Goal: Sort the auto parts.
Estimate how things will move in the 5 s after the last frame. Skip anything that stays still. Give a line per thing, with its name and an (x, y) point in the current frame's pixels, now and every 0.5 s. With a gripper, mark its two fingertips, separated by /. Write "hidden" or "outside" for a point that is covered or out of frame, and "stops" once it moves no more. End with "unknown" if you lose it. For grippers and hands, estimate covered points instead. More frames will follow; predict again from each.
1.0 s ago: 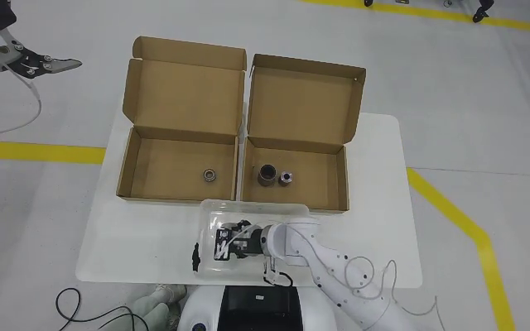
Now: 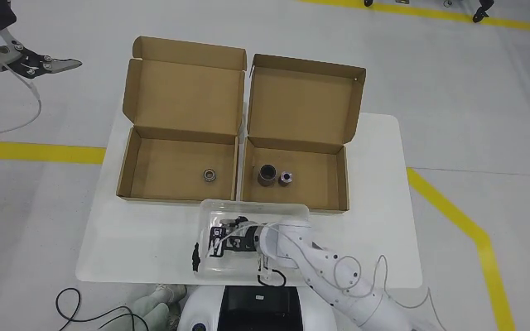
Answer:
metal roller bearing: hidden (221, 226) (207, 218) (201, 190) (218, 181) (266, 172) (280, 165) (242, 152) (209, 143) (206, 148) hidden
robot's right gripper: (223, 235)/(224, 231) (218, 233)/(219, 229) (205, 228)/(206, 222) (197, 202)/(199, 194) (213, 199)/(215, 190) (276, 189)/(278, 180) (299, 180)/(302, 171) (239, 159)/(241, 152) (203, 151)/(205, 146) (201, 153)/(203, 149) (207, 161)/(209, 158)

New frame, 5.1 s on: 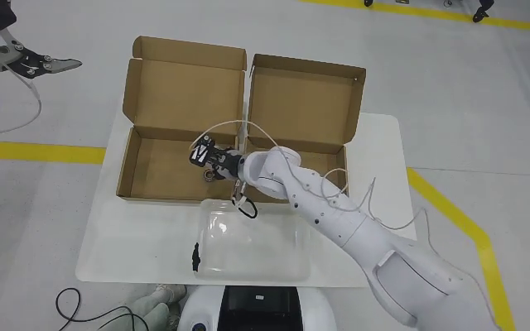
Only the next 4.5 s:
robot's right gripper: (206, 163)/(208, 159) (207, 170)/(208, 166) (204, 176)/(211, 161) (184, 171)/(200, 135) (196, 175)/(219, 125) (245, 176)/(276, 130) (281, 179)/(320, 139) (324, 202)/(376, 171) (345, 226)/(408, 199) (346, 226)/(409, 200)

